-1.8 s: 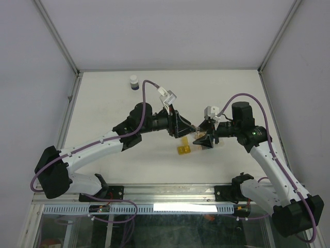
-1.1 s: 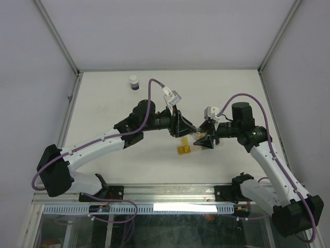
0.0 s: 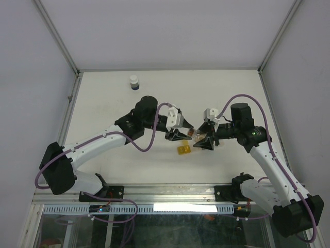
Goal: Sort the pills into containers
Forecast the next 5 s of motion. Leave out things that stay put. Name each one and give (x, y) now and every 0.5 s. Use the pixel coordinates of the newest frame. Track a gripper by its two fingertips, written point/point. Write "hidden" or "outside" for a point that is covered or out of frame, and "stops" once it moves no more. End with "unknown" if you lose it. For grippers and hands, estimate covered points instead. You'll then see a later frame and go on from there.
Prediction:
robot's left gripper: (193, 130)/(192, 138) (178, 118)/(181, 138) (179, 118)/(187, 126) (186, 124)/(193, 130) (191, 127)/(196, 131) (195, 129)/(198, 134) (197, 127)/(195, 140) (189, 120)/(190, 142) (183, 121)/(188, 133) (190, 122)/(197, 129) (195, 126)/(199, 130)

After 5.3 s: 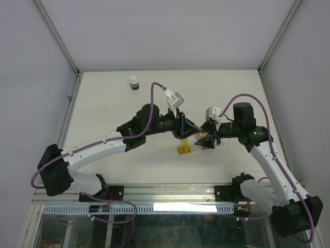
robot's left gripper: (196, 126)/(200, 131) (198, 127)/(197, 139) (188, 120)/(188, 141) (187, 120)/(194, 133) (192, 125)/(198, 133) (197, 130)/(198, 137) (195, 124)/(194, 146) (181, 119)/(186, 133) (192, 124)/(197, 132) (195, 131)/(197, 136) (195, 125)/(193, 147)

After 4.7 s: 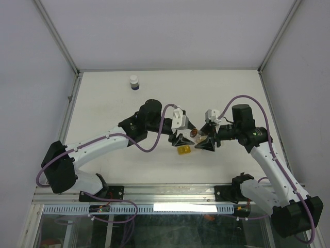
robot's left gripper: (196, 131)/(195, 143) (183, 125)/(184, 144) (189, 126)/(195, 137) (192, 129)/(198, 136) (195, 132)/(196, 139) (184, 113)/(188, 136) (186, 121)/(195, 133) (193, 126)/(199, 133) (196, 131)/(196, 142) (181, 122)/(186, 143) (188, 122)/(200, 133)

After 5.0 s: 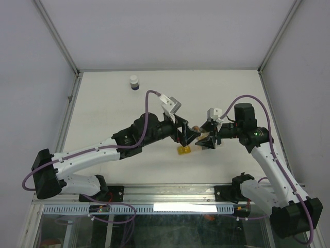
robot's left gripper: (189, 123)/(200, 133) (195, 129)/(199, 133) (194, 123)/(196, 144) (181, 118)/(190, 132) (190, 120)/(200, 130) (199, 128)/(201, 130) (188, 119)/(195, 140) (182, 122)/(191, 131) (194, 124)/(201, 131) (198, 130)/(201, 134) (189, 121)/(193, 141)

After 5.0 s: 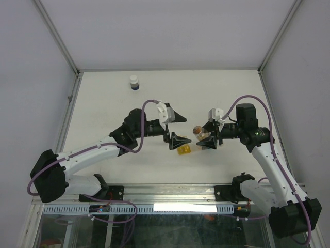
clear pill bottle: (202, 133) (202, 133) (203, 133) (201, 137) (168, 119) (140, 110) (138, 112) stops
robot's left gripper: (188, 121)/(192, 141) (193, 120)/(203, 132) (197, 127)/(203, 133) (198, 132)/(201, 139) (169, 114)/(174, 119) (135, 104)/(142, 104) (129, 106)/(145, 107) (157, 110)/(168, 116) (170, 132)/(176, 132) (177, 133)/(180, 133) (182, 137)/(185, 138)
robot's right gripper: (197, 142)/(197, 132) (196, 142)/(197, 132) (196, 142)/(197, 132) (196, 147)/(197, 127) (198, 145)/(199, 125) (196, 141)/(199, 122) (195, 143)/(196, 126) (199, 155)/(196, 136) (200, 153)/(197, 138) (201, 153)/(198, 140) (200, 153)/(198, 144)

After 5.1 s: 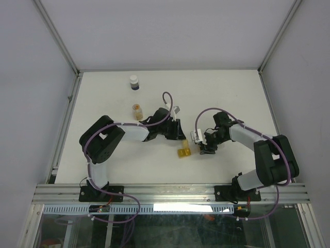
robot's left gripper: (183, 139)/(186, 139) (186, 140)/(188, 140) (188, 146)/(188, 146) (188, 147)/(188, 147) (190, 149)/(190, 149) (180, 137)/(184, 138) (173, 136)/(178, 138) (183, 143)/(185, 144) (187, 145)/(188, 146) stops
robot's right gripper: (200, 153)/(198, 146) (199, 152)/(198, 146) (199, 152)/(198, 145) (199, 152)/(198, 145) (199, 152)/(198, 145) (198, 151)/(198, 142) (201, 151)/(201, 139) (198, 145)/(198, 142) stops

